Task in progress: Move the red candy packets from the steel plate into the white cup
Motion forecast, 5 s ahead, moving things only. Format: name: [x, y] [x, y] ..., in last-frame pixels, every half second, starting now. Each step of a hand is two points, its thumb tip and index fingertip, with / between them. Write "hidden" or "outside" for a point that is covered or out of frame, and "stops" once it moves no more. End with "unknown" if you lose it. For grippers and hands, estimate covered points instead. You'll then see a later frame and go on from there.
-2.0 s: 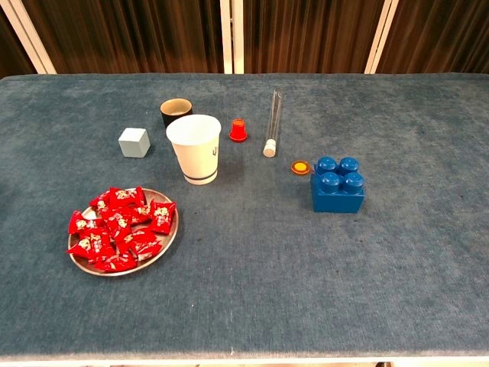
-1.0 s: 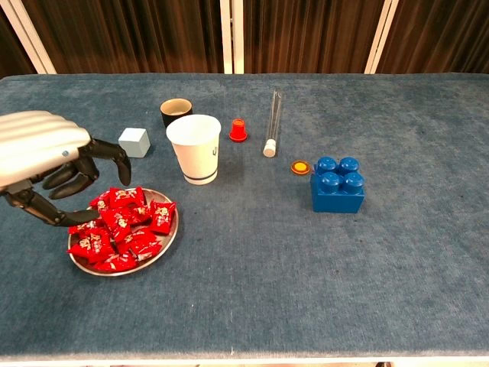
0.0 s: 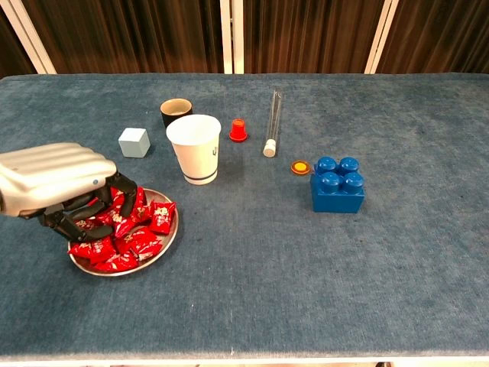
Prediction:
red candy packet: [119, 222] [159, 136] [197, 117] hidden hidden hidden hidden hidden hidden hidden hidden
red candy packet: [127, 197] [126, 197] [126, 196] [126, 196] [126, 196] [127, 197] [128, 197] [128, 192] [148, 142] [197, 110] hidden
robot hand: [112, 230]/[125, 215] [155, 145]/[166, 128] [197, 125]/[204, 109] [185, 121]/[205, 91] [124, 143]/[145, 104] [104, 191]/[120, 162] [118, 204]/[130, 180] [124, 202]/[132, 182] [144, 151]/[150, 132] [191, 120]/[198, 98] [171, 141]/[188, 100]

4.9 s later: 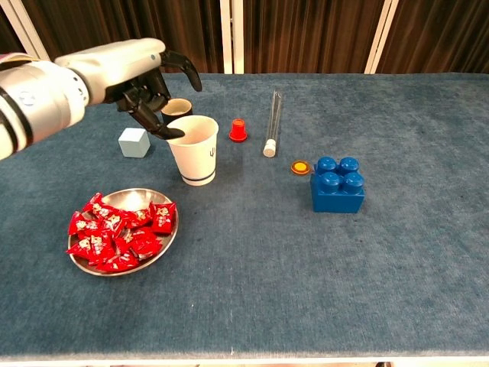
red candy packet: [100, 208] [100, 208] [100, 208] [101, 208] [103, 207] [108, 202] [142, 138] [201, 118] hidden hidden hidden
red candy packet: [138, 218] [138, 218] [138, 218] [138, 218] [138, 216] [139, 216] [147, 212] stops
red candy packet: [113, 224] [113, 224] [113, 224] [113, 224] [113, 223] [113, 224] [125, 226] stops
robot hand: [183, 134]/[199, 90] [122, 172]/[144, 137] [88, 203]/[114, 175] [95, 216]/[119, 193] [100, 215]/[115, 201] [105, 210]/[118, 198] [137, 144]/[147, 128] [198, 122]/[205, 109] [172, 122]/[189, 89] [145, 163]/[164, 130] [152, 205]/[172, 174]

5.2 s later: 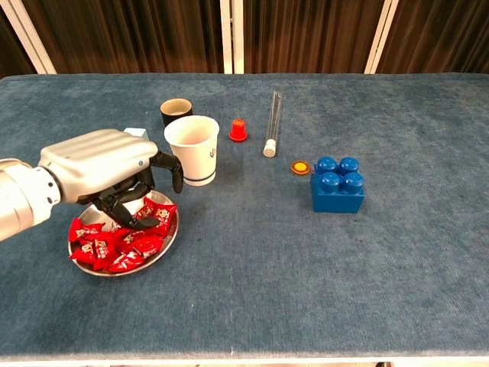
red candy packet: [162, 219] [159, 215] [154, 212] [153, 192] [173, 120] [204, 111] [194, 140] [192, 145] stops
red candy packet: [147, 212] [141, 210] [136, 208] [133, 206] [132, 206] [132, 206] [132, 206] [132, 206] [133, 206] [133, 205] [129, 202]
red candy packet: [125, 226] [119, 227] [113, 228] stops
robot hand: [159, 222]/[178, 191] [155, 223]/[171, 199] [150, 220]/[162, 199] [151, 200]/[159, 183] [173, 128]/[179, 110] [203, 113]/[208, 95] [177, 122]/[191, 90] [130, 152]/[148, 116] [114, 202]/[133, 172] [125, 213]/[143, 186] [127, 217]/[141, 192]

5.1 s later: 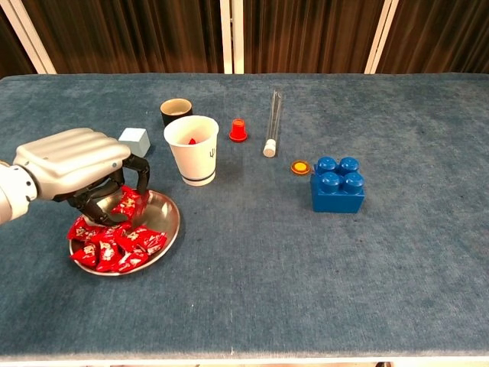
red candy packet: [128, 202] [119, 197] [118, 180] [148, 143] [186, 114] [186, 142] stops
red candy packet: [109, 255] [119, 249] [126, 247] [126, 248] [126, 248] [126, 248] [126, 248] [126, 248] [127, 249] [129, 248] [132, 243]
red candy packet: [131, 261] [144, 252] [151, 247] [151, 247] [151, 247] [151, 247] [151, 247] [151, 247] [151, 247] [152, 246] [158, 243]
red candy packet: [154, 242] [159, 231] [162, 225] [162, 225] [162, 225] [162, 225] [162, 225] [162, 225] [162, 225] [163, 222] [164, 220]
red candy packet: [134, 238] [139, 232] [141, 229] [141, 229] [141, 229] [141, 229] [141, 229] [141, 229] [141, 231] [145, 227] [148, 223]
red candy packet: [84, 230] [89, 233] [92, 234] [92, 234] [92, 234] [92, 234] [92, 234] [92, 234] [93, 232] [94, 227] [94, 224]
red candy packet: [86, 254] [98, 252] [105, 251] [105, 252] [105, 252] [105, 252] [105, 252] [105, 251] [102, 247] [103, 242] [104, 240]
red candy packet: [112, 231] [119, 225] [122, 222] [122, 222] [122, 222] [122, 222] [122, 222] [122, 222] [123, 220] [127, 219] [129, 218]
robot hand: [127, 218]/[141, 193] [116, 213]/[132, 193] [121, 193]/[132, 179] [157, 153]/[161, 144] [196, 119]/[199, 107] [171, 125]/[184, 91] [113, 158]/[128, 122] [111, 233]/[131, 199] [117, 258]/[139, 225] [118, 256]/[136, 232] [124, 249]/[137, 233]

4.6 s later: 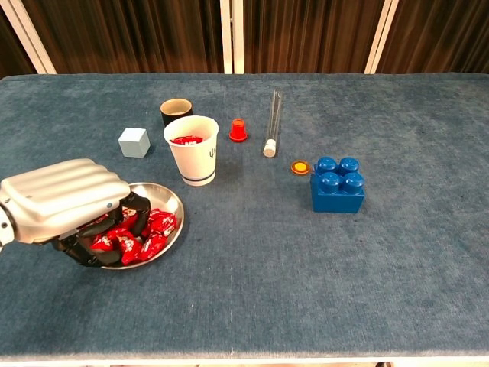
red candy packet: [129, 248] [133, 242] [151, 152] [181, 123] [192, 133] [192, 139] stops
red candy packet: [153, 246] [159, 242] [138, 244] [138, 244] [138, 244] [138, 244] [138, 244] [138, 244] [136, 243] [140, 192] [171, 109]
robot hand: [119, 256]/[135, 234] [125, 248]/[138, 232] [145, 162]/[156, 143] [178, 131]/[185, 115] [176, 123]/[190, 95] [130, 171]/[152, 139] [127, 228]/[152, 198] [134, 253]/[157, 228] [133, 253]/[148, 232] [138, 202]/[147, 183] [171, 119]/[175, 101]

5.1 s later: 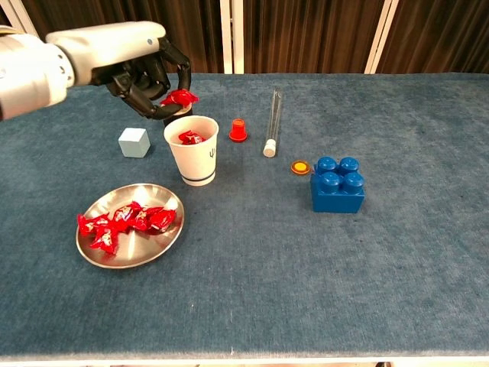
red candy packet: [180, 98] [201, 125] [205, 131] stops
red candy packet: [162, 219] [162, 219] [162, 219] [162, 219] [162, 219] [161, 219] [165, 219] [156, 148] [187, 103] [198, 134] [198, 134]
robot hand: [181, 108]/[183, 90] [181, 119]/[198, 91] [138, 128]/[160, 88] [160, 214]/[186, 177] [158, 232]/[178, 203] [147, 232]/[165, 206] [157, 227]/[166, 211] [149, 157]/[157, 138] [179, 111]/[184, 93] [168, 141]/[179, 115] [128, 153]/[141, 117]

